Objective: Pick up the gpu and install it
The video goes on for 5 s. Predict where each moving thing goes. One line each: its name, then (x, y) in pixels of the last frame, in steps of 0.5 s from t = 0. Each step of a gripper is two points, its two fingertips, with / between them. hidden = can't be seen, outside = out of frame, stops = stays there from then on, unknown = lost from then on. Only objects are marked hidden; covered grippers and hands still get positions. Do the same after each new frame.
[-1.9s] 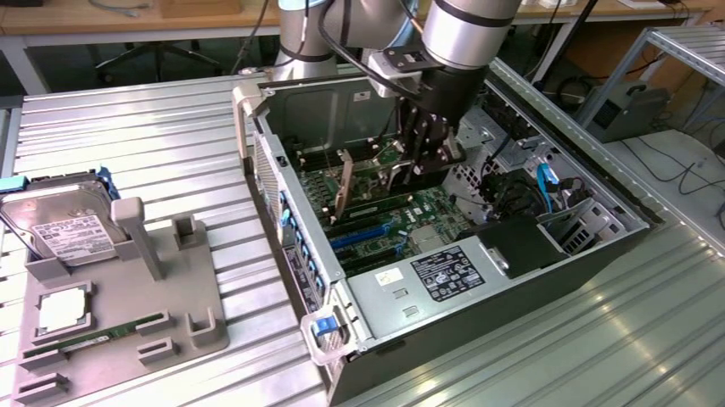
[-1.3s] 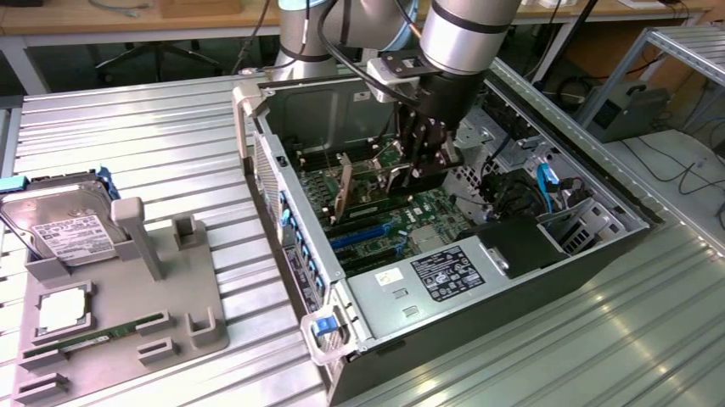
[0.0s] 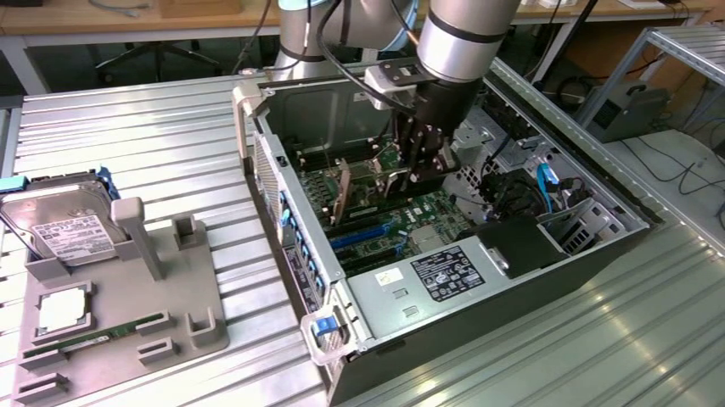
graphics card: (391, 187) (381, 196) (372, 204) (362, 211) (362, 213) (361, 215) (360, 216) stops
gripper: (403, 177)/(409, 186) (396, 186)/(401, 195) (379, 200)/(384, 209) (372, 204)/(378, 213) (371, 206)/(376, 215) (370, 208)/(375, 217) (370, 209)/(375, 218) stops

